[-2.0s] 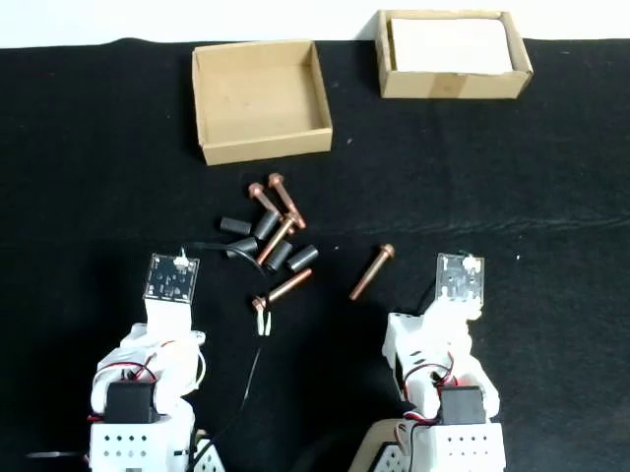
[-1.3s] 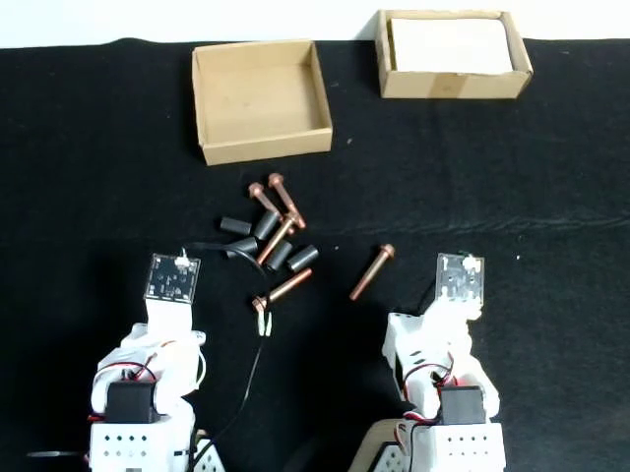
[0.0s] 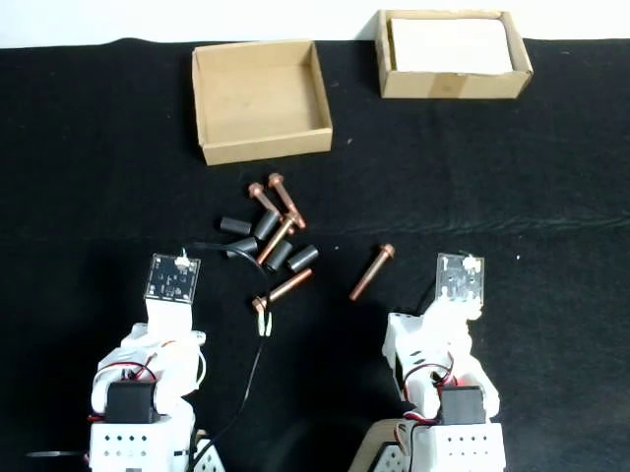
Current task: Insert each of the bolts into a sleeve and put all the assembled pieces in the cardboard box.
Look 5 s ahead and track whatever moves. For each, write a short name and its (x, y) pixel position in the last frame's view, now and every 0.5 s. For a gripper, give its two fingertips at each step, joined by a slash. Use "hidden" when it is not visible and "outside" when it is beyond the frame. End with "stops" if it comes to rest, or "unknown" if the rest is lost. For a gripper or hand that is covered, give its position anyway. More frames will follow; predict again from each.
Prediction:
left gripper: (181, 293)/(173, 292) (181, 293)/(173, 292) (181, 293)/(173, 292) (181, 293)/(173, 292) (181, 293)/(173, 292) (181, 293)/(173, 292) (180, 293)/(172, 292) (173, 292)/(165, 292) (167, 291)/(159, 291) (163, 291)/(155, 291) (157, 291)/(150, 291)
right gripper: (436, 284)/(445, 285) (436, 284)/(445, 285) (436, 284)/(445, 285) (436, 284)/(445, 285) (436, 284)/(445, 285) (436, 284)/(445, 285) (427, 279)/(436, 280) (382, 252)/(394, 253) (338, 225)/(352, 226) (301, 228)/(320, 233) (294, 238)/(315, 248)

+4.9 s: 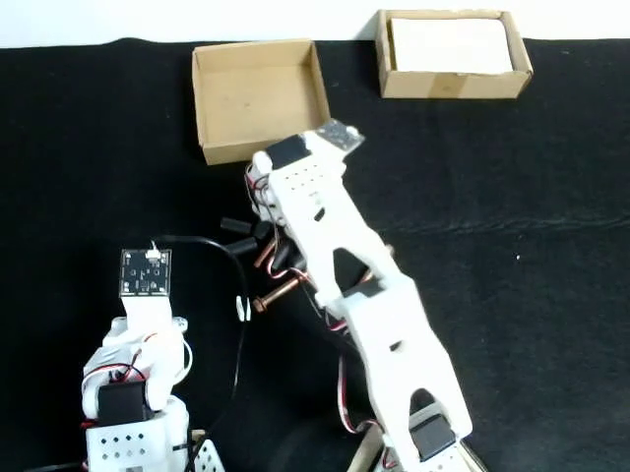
left gripper: (157, 291)/(150, 291) (157, 291)/(150, 291) (157, 291)/(150, 291) (157, 291)/(150, 291) (157, 291)/(150, 291) (157, 291)/(150, 291) (157, 291)/(150, 291) (158, 291)/(150, 291) (162, 291)/(153, 290) (177, 284)/(165, 279) (272, 247)/(254, 235)
right gripper: (294, 237)/(315, 247) (295, 243)/(316, 254) (298, 244)/(318, 254) (302, 231)/(322, 240) (295, 245)/(318, 253) (294, 256)/(314, 265) (299, 254)/(315, 263) (305, 252)/(320, 261) (356, 238)/(371, 246) (498, 279)/(515, 285) (488, 318)/(505, 323)

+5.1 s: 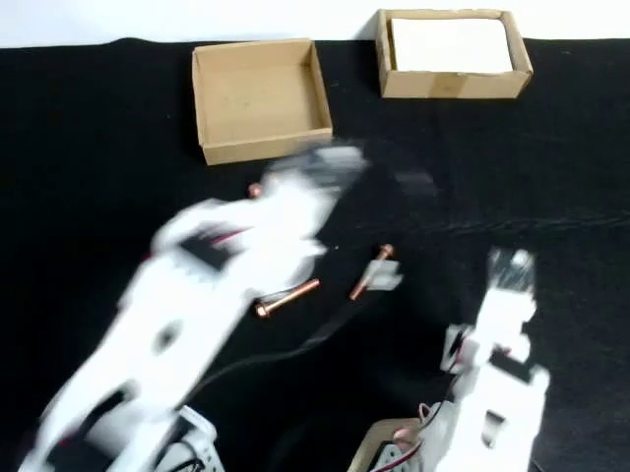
black sleeve: hidden hidden hidden hidden hidden hidden (349, 251) (343, 247) (337, 243) stops
copper bolt: (372, 271) (372, 271) (372, 271) (372, 271) hidden hidden (226, 261) (279, 221) (332, 181) (337, 188) (327, 198)
left gripper: (295, 238)/(276, 224) (375, 263)/(352, 245) (378, 273)/(360, 259) (372, 254)/(363, 247) (359, 162)/(349, 155) (297, 190)/(286, 184) (232, 269)/(219, 264) (285, 228)/(272, 222) (338, 187)/(325, 181) (342, 194)/(330, 188) (332, 203)/(320, 198)
right gripper: (478, 325)/(495, 330) (478, 329)/(495, 334) (478, 329)/(495, 334) (477, 322)/(495, 326) (473, 283)/(491, 284) (415, 263)/(435, 259) (339, 256)/(360, 248) (333, 252)/(353, 243) (327, 248)/(346, 239) stops

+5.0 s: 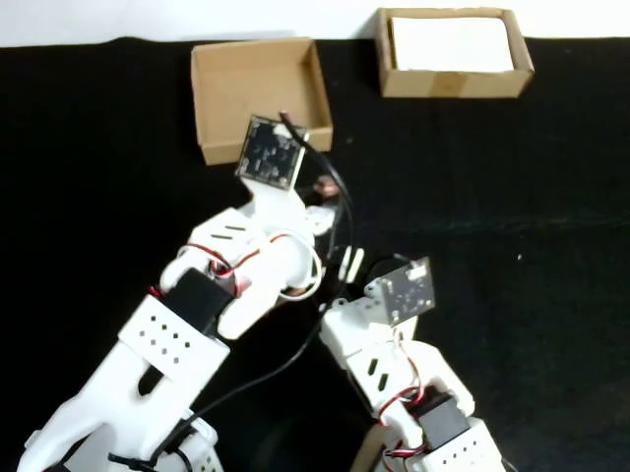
black sleeve: (335, 243) (329, 246) (336, 246) (327, 120) (294, 80) (284, 100) hidden hidden hidden (307, 118) (307, 118)
copper bolt: (327, 198) (326, 232) (337, 235) (328, 109) (294, 73) (284, 95) (290, 105) hidden hidden (308, 110) (308, 110)
left gripper: (332, 203)/(320, 198) (329, 237)/(314, 228) (311, 241)/(264, 206) (195, 279)/(161, 259) (165, 270)/(144, 263) (174, 271)/(160, 268) (177, 272)/(163, 269) (170, 275)/(156, 274) (165, 278)/(149, 278) stops
right gripper: (325, 248)/(345, 239) (320, 251)/(340, 242) (326, 251)/(346, 242) (317, 123)/(337, 117) (285, 83)/(303, 79) (275, 103)/(293, 99) (273, 112)/(303, 104) (267, 102)/(299, 98) (265, 149)/(295, 148) (264, 210)/(293, 214) (265, 242)/(293, 251)

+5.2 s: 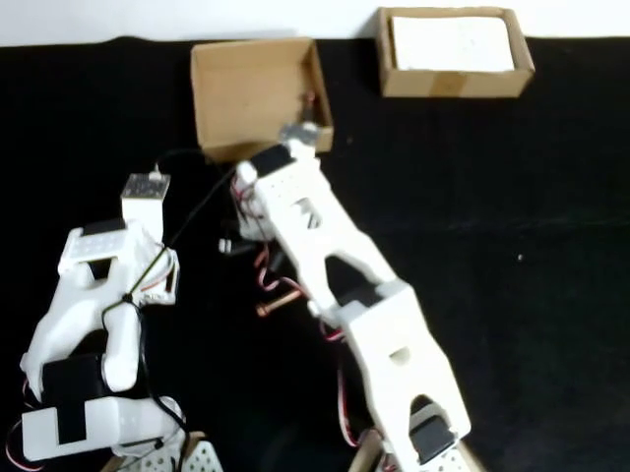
black sleeve: (277, 257) hidden hidden hidden hidden hidden hidden hidden hidden hidden (385, 248)
copper bolt: (275, 238) hidden hidden (274, 242) (274, 242) (274, 242) hidden hidden hidden (282, 220) hidden
left gripper: (164, 281)/(146, 281) (164, 281)/(146, 281) (164, 281)/(146, 281) (164, 281)/(146, 281) (213, 266)/(194, 259) (273, 242)/(251, 228) (289, 238)/(268, 221) (285, 245)/(266, 228) (281, 241)/(270, 232) (285, 195)/(275, 187) (274, 174)/(262, 166)
right gripper: (266, 244)/(293, 255) (265, 254)/(288, 265) (269, 253)/(285, 262) (298, 229)/(315, 237) (417, 238)/(433, 244) (448, 282)/(465, 285) (442, 298)/(460, 299) (442, 303)/(460, 305) (442, 303)/(460, 305) (433, 274)/(452, 273) (375, 251)/(396, 245)

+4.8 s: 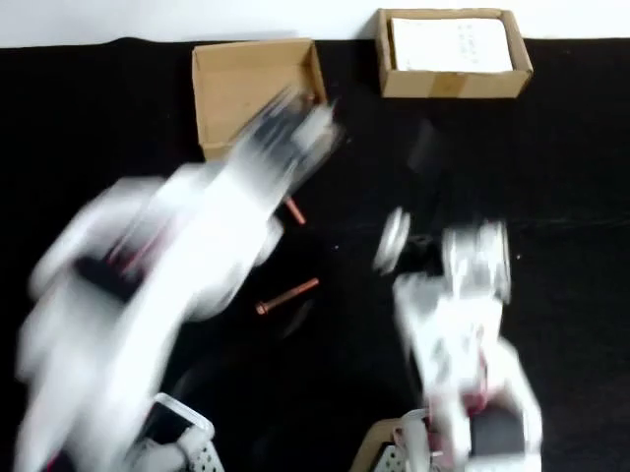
black sleeve: (421, 249) (330, 246) (333, 234) (337, 234) (340, 234) (344, 234) (346, 230) (356, 221) (367, 211) (324, 121) (303, 80)
copper bolt: hidden (258, 192) (327, 164) (334, 164) (341, 165) (345, 170) (347, 177) (356, 189) (366, 201) (323, 112) (303, 73)
left gripper: (281, 157)/(269, 148) (265, 199)/(251, 192) (334, 172)/(320, 165) (341, 172)/(327, 165) (347, 173)/(334, 165) (351, 178)/(337, 171) (341, 184)/(326, 175) (296, 196)/(270, 175) (251, 208)/(215, 174) (179, 239)/(158, 229) (144, 254)/(130, 254)
right gripper: (411, 252)/(432, 248) (320, 250)/(341, 241) (323, 239)/(343, 229) (327, 239)/(346, 229) (331, 239)/(350, 228) (334, 239)/(353, 228) (336, 235)/(356, 224) (346, 225)/(367, 216) (356, 214)/(378, 207) (313, 123)/(334, 118) (293, 82)/(313, 77)

